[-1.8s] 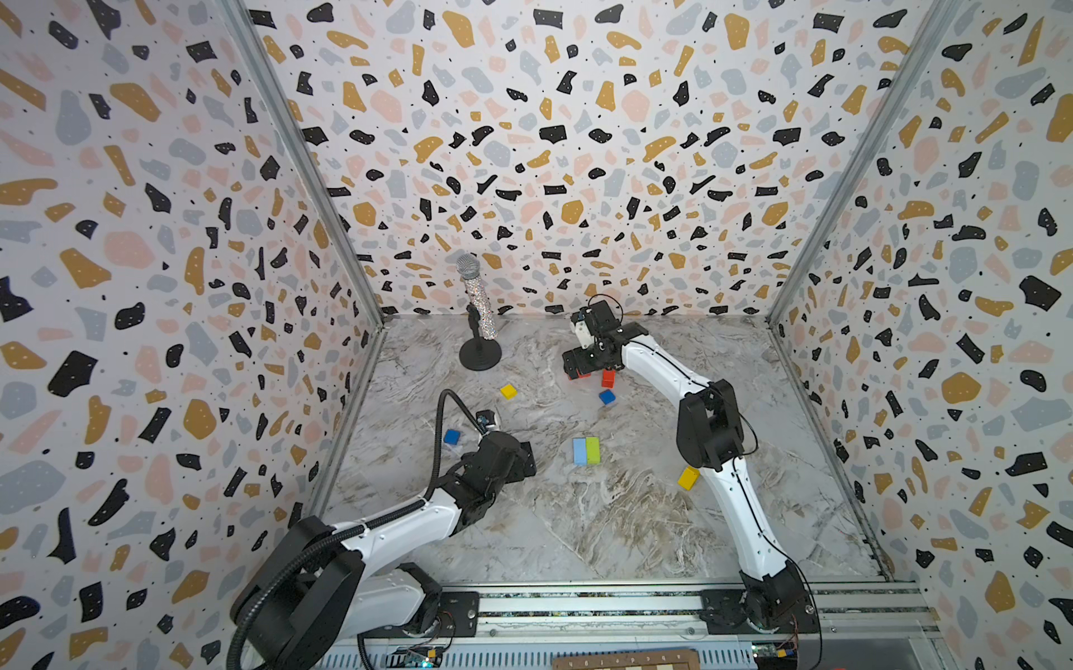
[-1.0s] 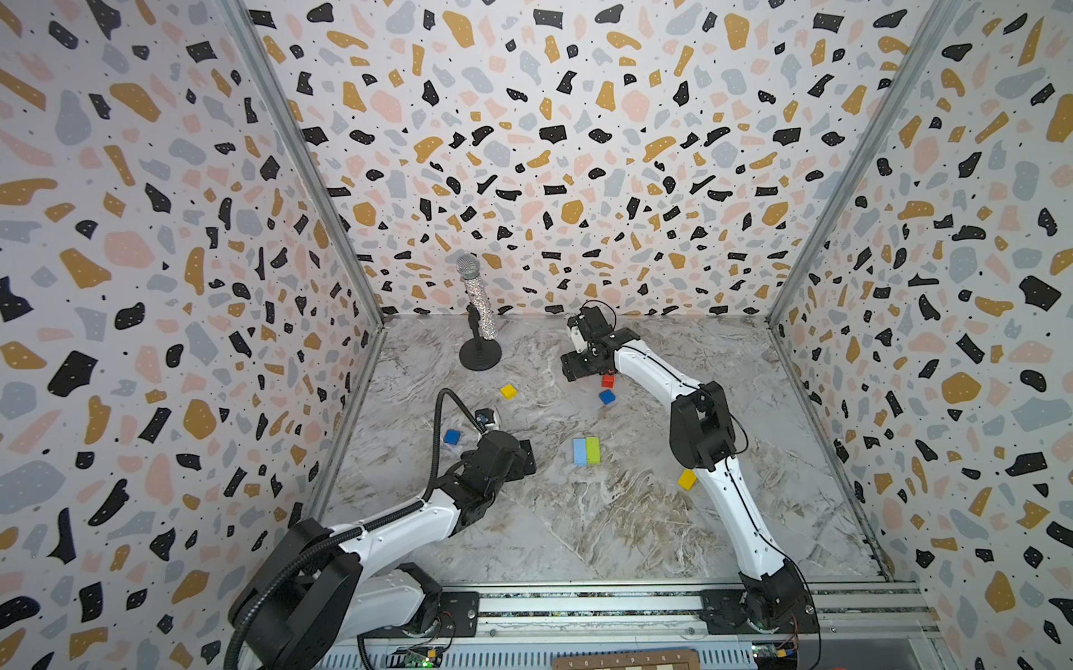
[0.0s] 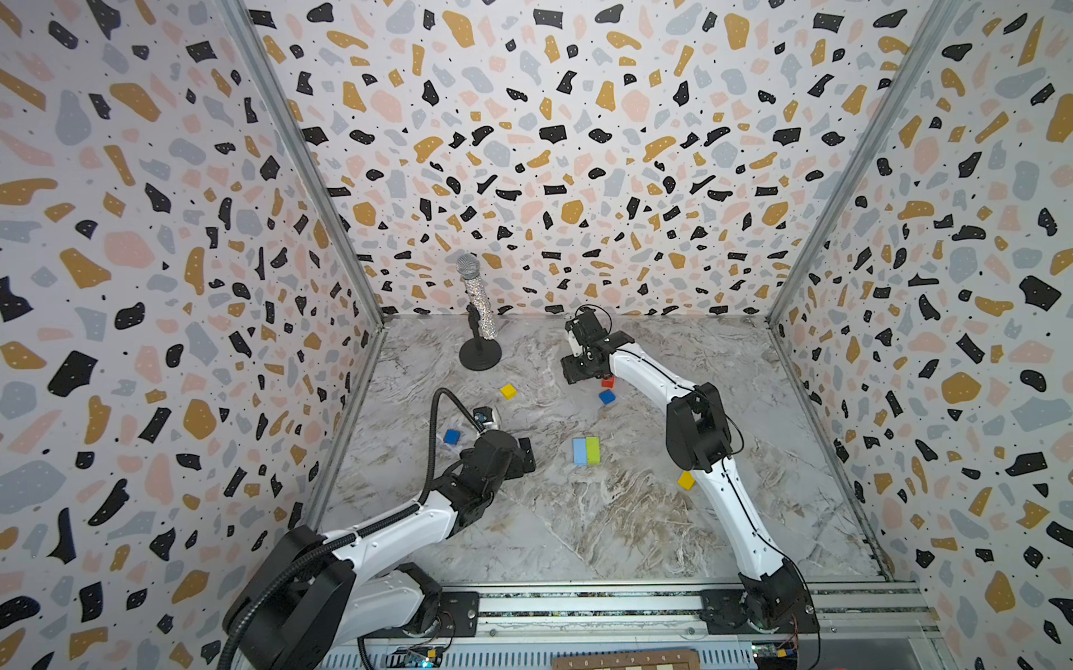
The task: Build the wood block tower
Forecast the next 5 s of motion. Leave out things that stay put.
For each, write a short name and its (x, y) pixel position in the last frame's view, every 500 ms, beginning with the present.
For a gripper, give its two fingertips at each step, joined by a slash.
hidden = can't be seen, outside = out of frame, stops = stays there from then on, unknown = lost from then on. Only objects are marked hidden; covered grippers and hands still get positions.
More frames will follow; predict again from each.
robot's left gripper: (486, 450)/(528, 442) (486, 447)/(527, 438) (474, 456)/(516, 445) (468, 460)/(510, 448) stops
robot's right gripper: (564, 374)/(585, 367) (569, 381)/(591, 374) (583, 408)/(608, 402) (589, 441)/(616, 438) (584, 440)/(611, 438) (576, 439)/(602, 437) stops

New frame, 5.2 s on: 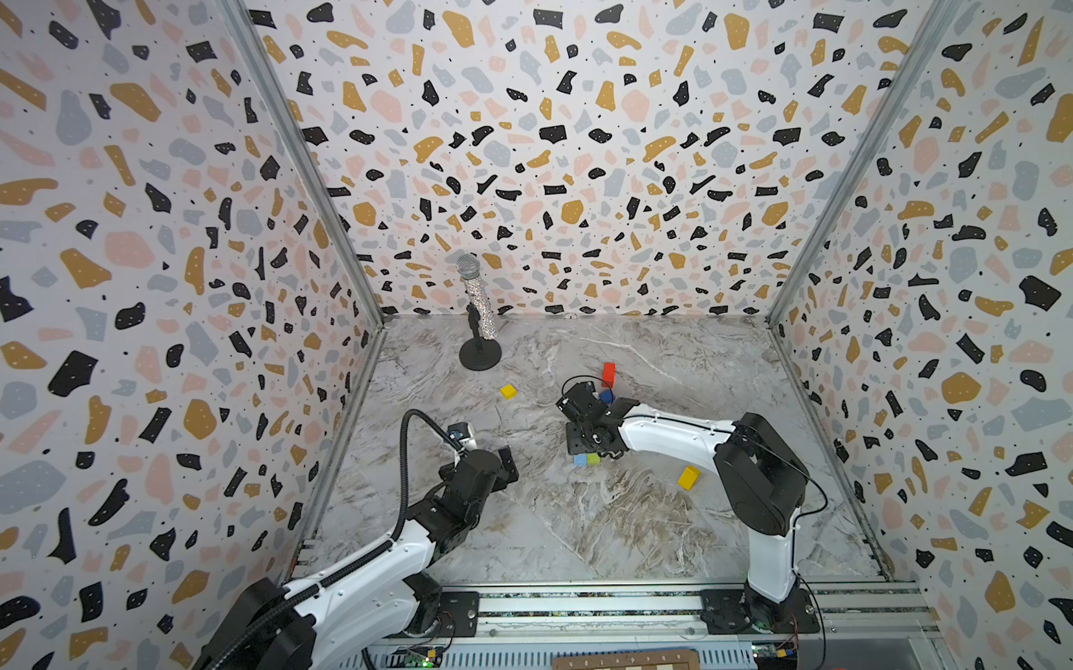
red rectangular block: (609, 375) (609, 375) (609, 375) (609, 375) (609, 375) (609, 375) (604, 380) (561, 396) (536, 416) hidden (540, 429)
robot's left gripper: (465, 461)/(507, 449) (466, 461)/(508, 449) (467, 462)/(509, 452) (467, 465)/(509, 455) (467, 466)/(509, 457) (467, 461)/(510, 451) (463, 455)/(506, 445) (448, 447)/(494, 434) stops
robot's right gripper: (573, 440)/(599, 437) (571, 441)/(607, 436) (570, 400)/(611, 390) (603, 353)/(634, 350) (597, 360)/(622, 357) (595, 366)/(613, 364) (592, 377)/(602, 374) (555, 395)/(565, 390) (527, 418)/(534, 409) (533, 438)/(540, 422) (534, 420)/(548, 395)

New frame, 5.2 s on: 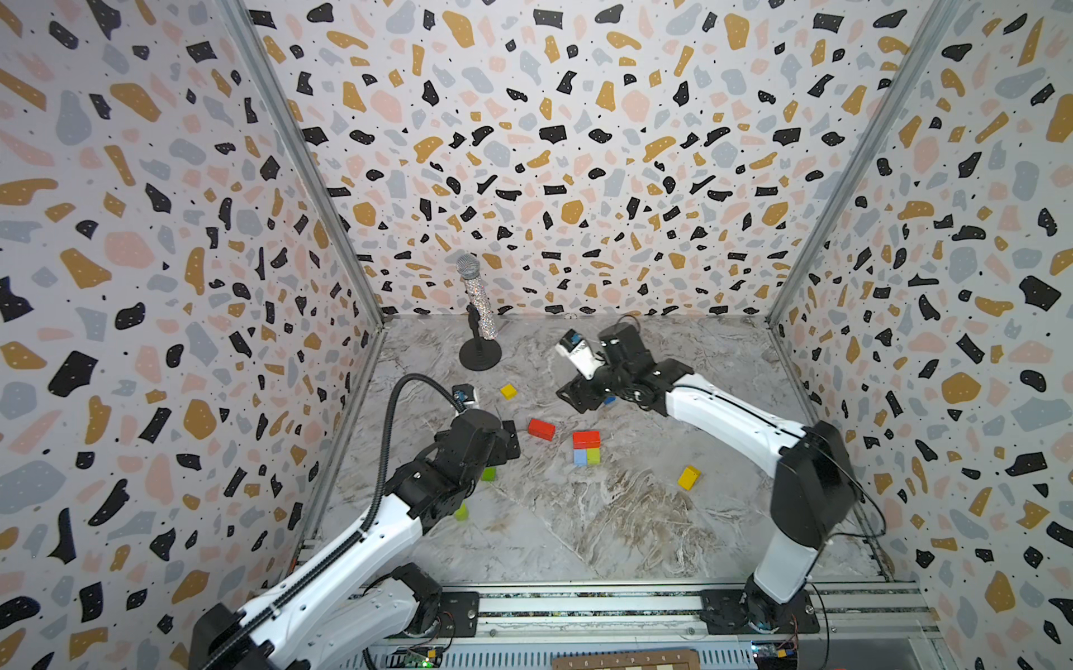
robot's left gripper: (464, 433)/(511, 425) (511, 418)/(554, 425) (521, 417)/(559, 429) (526, 420)/(560, 431) (524, 420)/(558, 431) (530, 421)/(559, 429) (532, 418)/(561, 427) (533, 419)/(558, 426) (532, 422)/(554, 428) (528, 423)/(551, 426) (534, 433)/(558, 433)
robot's right gripper: (558, 394)/(578, 372) (641, 405)/(670, 400) (656, 425)/(683, 422) (653, 431)/(675, 427) (652, 433)/(673, 429) (652, 434)/(671, 429) (652, 434)/(671, 430) (652, 434)/(671, 430) (652, 434)/(671, 430) (652, 434)/(672, 430) (657, 434)/(680, 436)

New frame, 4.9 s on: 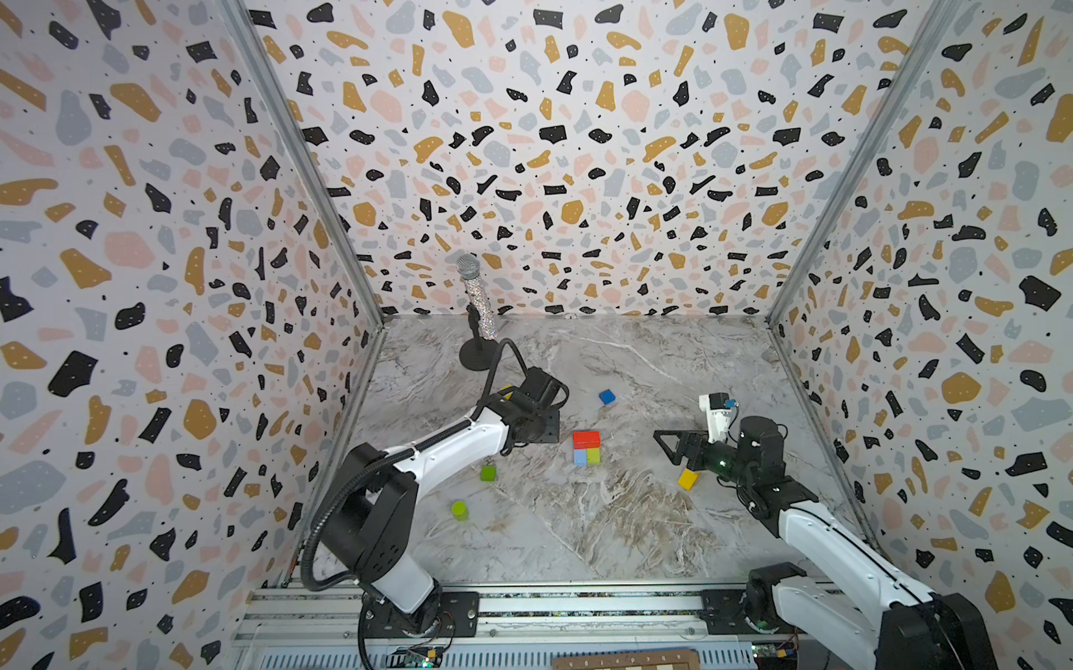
robot's left gripper: (531, 427)/(556, 428) (541, 455)/(566, 456) (558, 457)/(583, 456) (569, 452)/(594, 452) (574, 449)/(598, 448) (578, 445)/(603, 445) (578, 446)/(602, 446) (576, 447)/(604, 447) (570, 442)/(613, 442) (543, 421)/(590, 420) (495, 422)/(540, 418)
robot's right gripper: (656, 433)/(678, 434) (658, 430)/(685, 432) (666, 433)/(693, 437) (677, 431)/(705, 438) (680, 431)/(707, 439) (680, 432)/(706, 440) (679, 432)/(706, 440) (679, 432)/(705, 439) (680, 434)/(708, 441) (677, 418)/(702, 424) (618, 394)/(641, 391)

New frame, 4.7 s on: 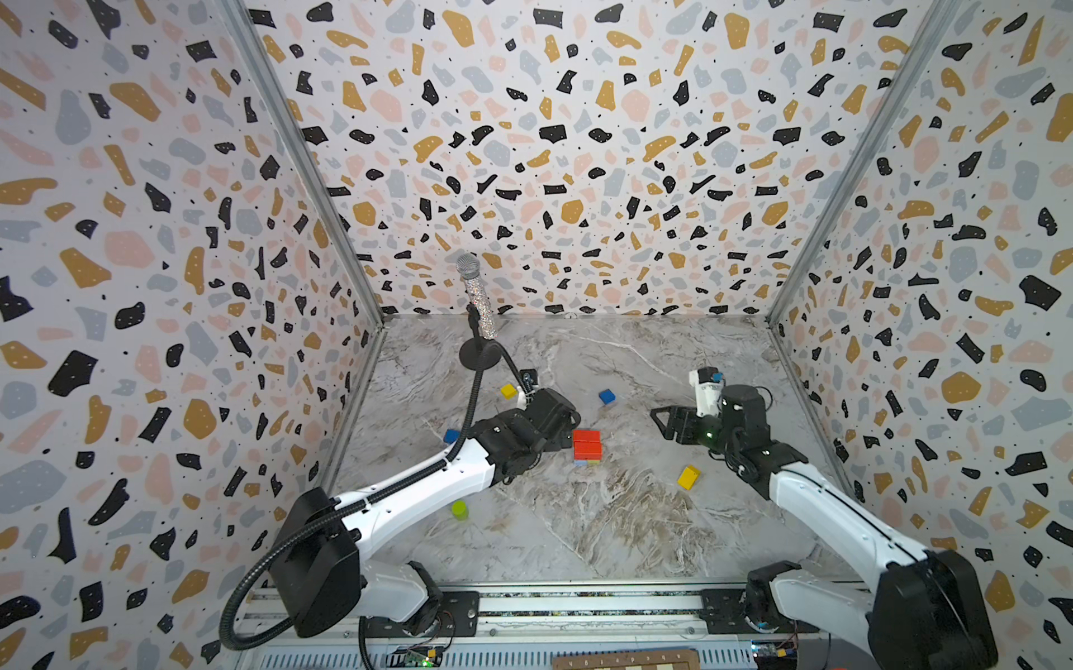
robot's left gripper: (516, 424)/(562, 421) (491, 423)/(534, 419) (490, 433)/(532, 427) (494, 431)/(535, 425) (490, 430)/(531, 423) (490, 430)/(531, 422) (486, 428)/(528, 419) (476, 443)/(518, 433) stops
robot's right gripper: (652, 413)/(677, 415) (609, 395)/(632, 390) (596, 399)/(615, 391) (596, 396)/(614, 389) (598, 398)/(612, 392) (601, 398)/(612, 394) (594, 395)/(605, 389) (591, 431)/(602, 424) (580, 443)/(590, 435) stops

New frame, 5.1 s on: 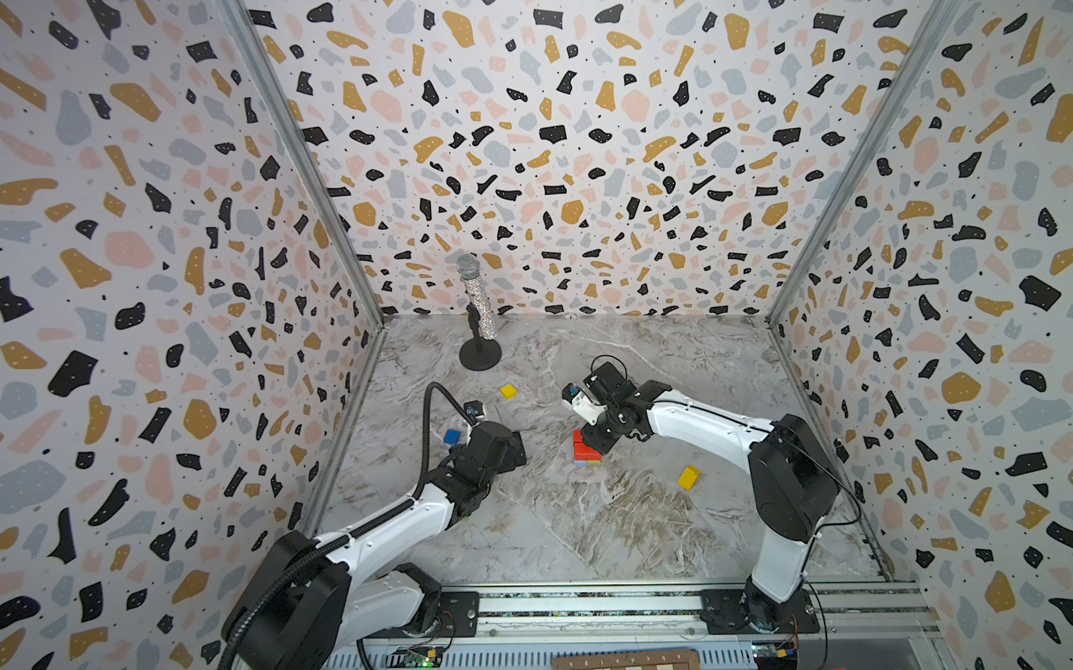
robot's left gripper: (473, 447)/(516, 437) (474, 448)/(516, 438) (474, 449)/(516, 439) (474, 448)/(516, 439) (473, 448)/(515, 438) (477, 425)/(520, 415) (484, 407)/(523, 398) (490, 399)/(518, 390) (494, 394)/(517, 385) stops
robot's right gripper: (584, 443)/(592, 434) (582, 444)/(590, 434) (581, 445)/(589, 435) (580, 446)/(589, 436) (578, 448)/(591, 433) (581, 414)/(598, 399) (612, 411)/(647, 394) stops

